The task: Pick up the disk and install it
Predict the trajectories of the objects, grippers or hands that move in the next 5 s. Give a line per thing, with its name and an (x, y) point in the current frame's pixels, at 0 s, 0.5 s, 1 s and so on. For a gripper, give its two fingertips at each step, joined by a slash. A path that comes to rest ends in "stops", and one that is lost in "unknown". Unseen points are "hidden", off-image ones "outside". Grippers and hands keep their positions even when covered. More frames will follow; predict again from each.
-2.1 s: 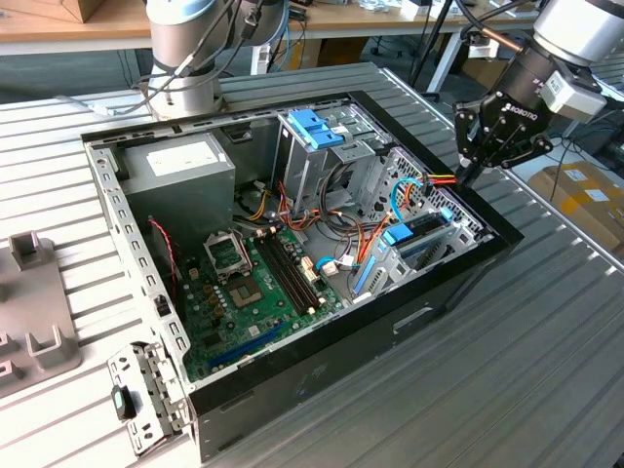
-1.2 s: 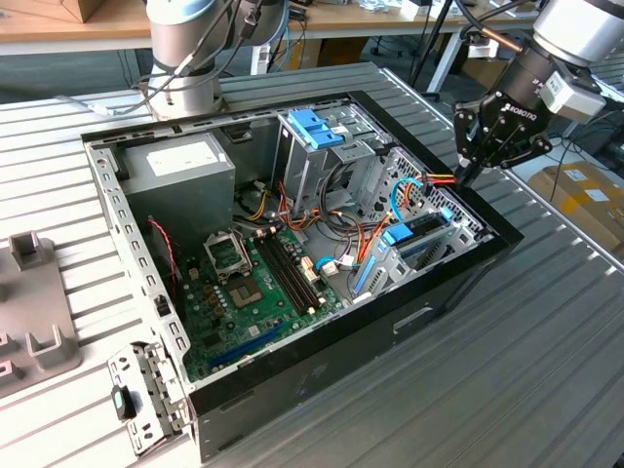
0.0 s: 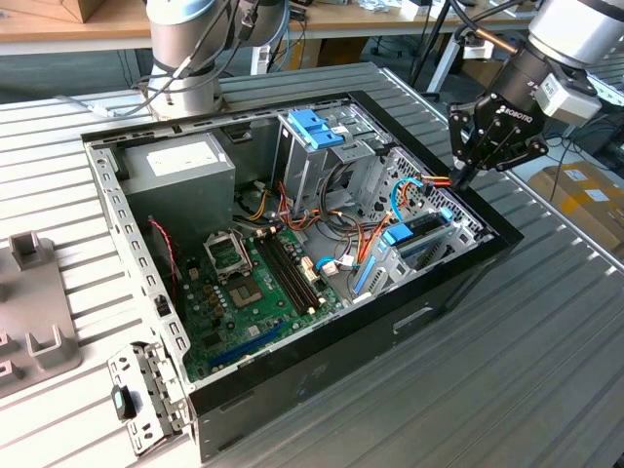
black SATA power connector with coloured wires: (455, 181) (453, 183) (451, 184) (449, 184) (447, 185) (445, 186) (443, 187) (442, 187) (439, 188) (436, 189) (433, 190)
gripper: (456, 180)/(461, 182) (454, 181)/(459, 183) (452, 182)/(457, 184) (450, 183)/(455, 184) (448, 184)/(453, 185) (446, 185)/(451, 186) (444, 185)/(449, 187) (442, 186)/(447, 188) (440, 187)/(445, 188) stops

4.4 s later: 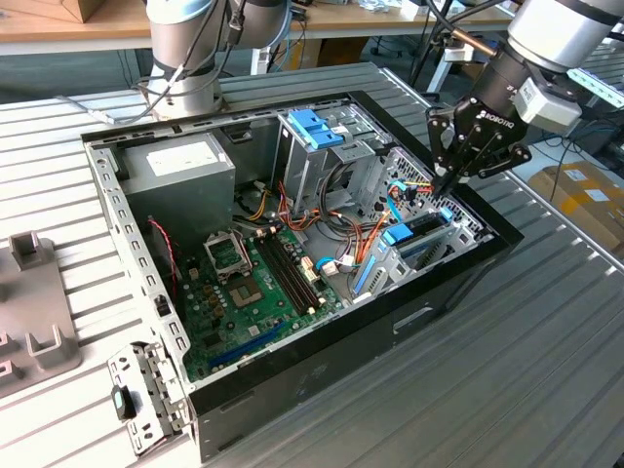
black SATA power connector with coloured wires: (437, 189) (433, 190) (430, 191) (426, 192) (423, 194) (420, 195) (418, 195) (415, 196) (412, 198) stops
gripper: (438, 187)/(443, 189) (436, 188)/(441, 190) (434, 189)/(439, 191) (425, 192)/(431, 194) (423, 193)/(429, 195) (420, 194)/(426, 196) (419, 195)/(424, 197) (416, 196)/(421, 198) (414, 197)/(419, 198) stops

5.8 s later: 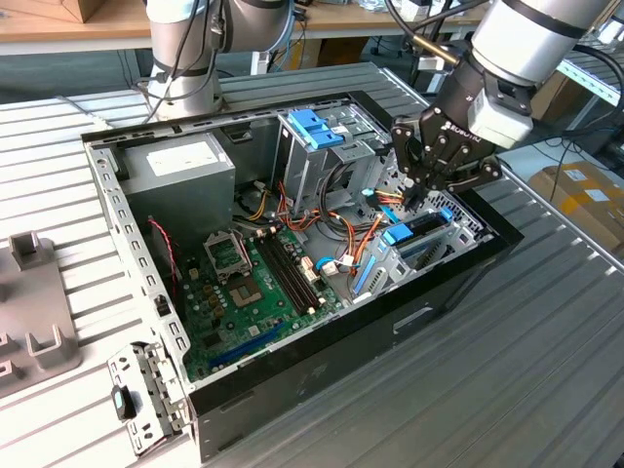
gripper: (409, 200)/(414, 203) (411, 200)/(416, 203) (412, 200)/(418, 203) (414, 200)/(419, 203) (415, 200)/(420, 203) (417, 200)/(422, 203) (418, 200)/(423, 203) (419, 201)/(424, 204) stops

